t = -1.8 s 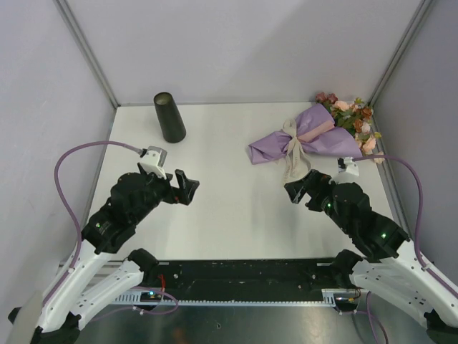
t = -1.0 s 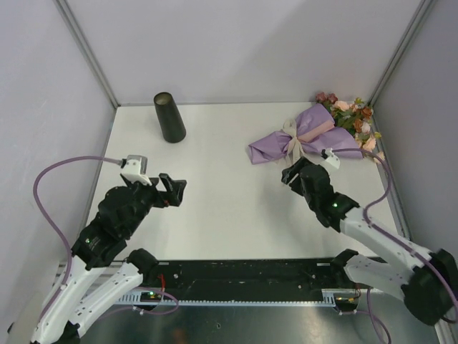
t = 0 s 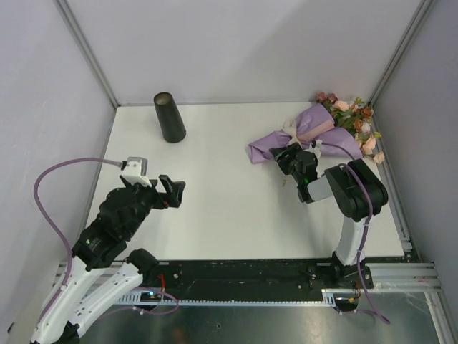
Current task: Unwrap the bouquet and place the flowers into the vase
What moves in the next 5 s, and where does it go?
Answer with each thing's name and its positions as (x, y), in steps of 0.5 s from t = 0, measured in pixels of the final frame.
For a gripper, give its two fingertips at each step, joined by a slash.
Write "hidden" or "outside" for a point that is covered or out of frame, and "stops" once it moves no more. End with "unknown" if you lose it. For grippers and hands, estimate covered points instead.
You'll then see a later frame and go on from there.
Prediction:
purple wrapping paper: (308, 138) (298, 148) (288, 159) (288, 159) (288, 160) (288, 160) (284, 166) (264, 180) (263, 181) stops
pink and orange flower bunch: (342, 128) (331, 134) (321, 140) (320, 140) (320, 140) (320, 140) (314, 143) (291, 150) (289, 151) stops
cream ribbon: (294, 150) (286, 160) (278, 170) (279, 174) (280, 176) (280, 176) (276, 180) (258, 191) (255, 192) (253, 192) (251, 192)
robot's left gripper: (158, 180)/(184, 182) (159, 180)/(184, 182) (168, 184)/(192, 185) (192, 193)/(214, 193) (223, 162)/(244, 165) (233, 173)/(251, 177) (239, 188)/(239, 188) (222, 208)/(222, 208) (219, 211)/(219, 211) stops
robot's right gripper: (272, 148)/(277, 155) (273, 153)/(273, 153) (260, 188)/(260, 188) (244, 234)/(244, 234) (256, 217)/(262, 217) (277, 219)/(290, 219) (276, 219)/(289, 218) (268, 208)/(277, 207) (252, 209)/(260, 204) (250, 210)/(259, 205) (252, 208)/(253, 207)

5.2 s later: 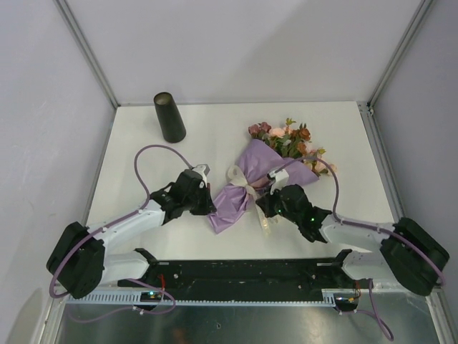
purple wrapping paper: (259, 181) (253, 184) (254, 187) (255, 189) (254, 189) (253, 189) (254, 188) (254, 187) (251, 188) stops
pink and orange flower bunch: (286, 152) (287, 155) (287, 159) (288, 163) (286, 163) (285, 163) (285, 162) (286, 160) (284, 159) (280, 155) (280, 155)
cream ribbon: (250, 193) (258, 195) (264, 188) (270, 181) (277, 164) (274, 157) (263, 174) (266, 195) (272, 199) (276, 199) (277, 199)
robot's left gripper: (215, 209)/(215, 209) (210, 209)/(210, 209) (206, 209)/(206, 209) (202, 209)/(202, 209) (201, 208)/(201, 208) (199, 208)/(199, 208) (202, 208)/(202, 208) (207, 208)/(208, 208) (201, 203)/(219, 201) (218, 174)/(236, 178) (235, 184)/(247, 191)
robot's right gripper: (257, 200)/(257, 200) (279, 185)/(279, 185) (307, 179)/(307, 179) (343, 152)/(343, 152) (360, 118)/(360, 118) (349, 81)/(349, 81) (284, 158)/(284, 158) (283, 214)/(292, 217) (281, 193)/(294, 200) (279, 176)/(291, 183) (287, 174)/(299, 179)

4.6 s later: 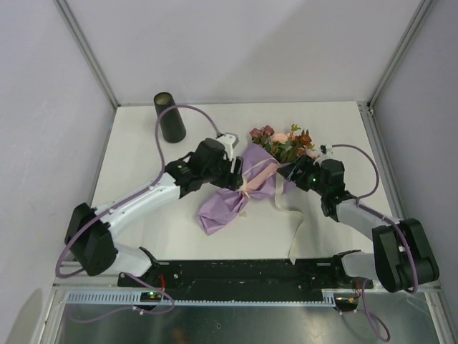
robot's left gripper: (225, 176)/(242, 182) (236, 185)/(248, 192) (241, 190)/(241, 191) (236, 182)/(236, 182) (217, 176)/(217, 176) (186, 189)/(204, 186) (187, 206)/(205, 204) (193, 206)/(208, 205) (203, 206)/(204, 206) stops
robot's right gripper: (278, 169)/(289, 175) (289, 177)/(301, 181) (287, 183)/(299, 186) (262, 189)/(272, 188) (242, 185)/(248, 183) (239, 194)/(244, 191) (243, 194)/(248, 191) (245, 195)/(250, 193) (247, 194)/(247, 194) (250, 188)/(250, 188) (246, 191)/(247, 191)

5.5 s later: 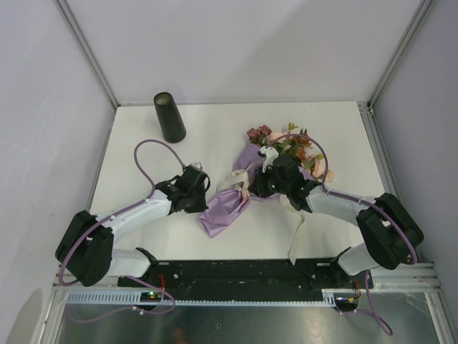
robot's right gripper: (248, 188)/(250, 187) (244, 196)/(249, 194) (247, 191)/(247, 191) (244, 190)/(244, 190) (240, 193)/(245, 191) (226, 191)/(232, 188) (240, 190)/(246, 188) (243, 196)/(246, 194) (241, 195)/(244, 193) (240, 195)/(242, 194) (246, 187)/(246, 187)

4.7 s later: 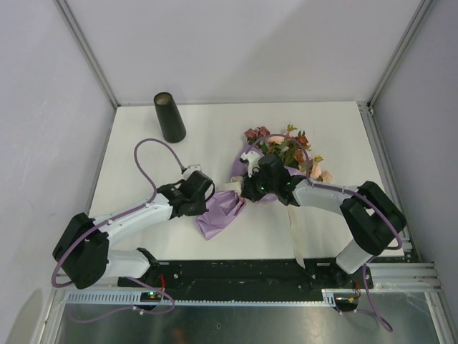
cream ribbon: (272, 199) (273, 197) (273, 197) (273, 197) (273, 197) (273, 197) (274, 197) (277, 198) (280, 194) (281, 180) (284, 166)
robot's left gripper: (201, 209)/(201, 209) (195, 208)/(195, 208) (186, 203)/(200, 202) (215, 192)/(234, 201) (227, 195)/(242, 205) (231, 201)/(231, 201) (231, 201)/(231, 201) (223, 200)/(223, 200) (221, 202)/(221, 202) (219, 203)/(219, 203) (216, 203)/(216, 203)
robot's right gripper: (242, 193)/(242, 193) (249, 181)/(249, 181) (245, 186)/(245, 186) (243, 184)/(243, 184) (242, 184)/(242, 184) (242, 187)/(243, 187) (244, 188)/(244, 188) (257, 188)/(257, 188) (262, 180)/(262, 180) (298, 164)/(298, 164) (330, 141)/(330, 141)

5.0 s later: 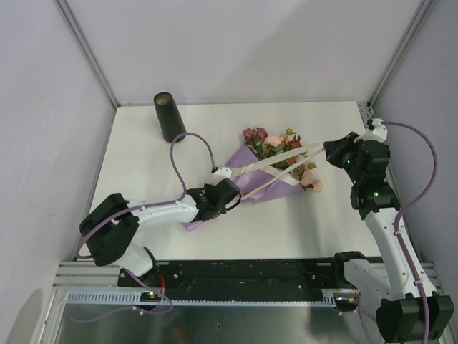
cream ribbon: (283, 167) (296, 159) (313, 151) (308, 175) (299, 195) (297, 199) (296, 199) (301, 195) (332, 174) (375, 129) (382, 91)
robot's left gripper: (216, 203)/(216, 203) (215, 203)/(215, 203) (213, 201)/(213, 201) (215, 201)/(215, 201) (220, 189)/(234, 190) (207, 177)/(232, 180) (185, 176)/(211, 180) (178, 174)/(204, 179) (173, 173)/(200, 178) (169, 174)/(196, 178) (167, 173)/(195, 178)
robot's right gripper: (328, 143)/(328, 143) (354, 114)/(354, 114) (393, 77)/(393, 77) (348, 114)/(348, 114) (324, 194)/(324, 194) (318, 190)/(330, 206) (310, 192)/(327, 205) (317, 199)/(318, 199) (359, 162)/(359, 162) (427, 84)/(427, 84) (425, 35)/(425, 35)

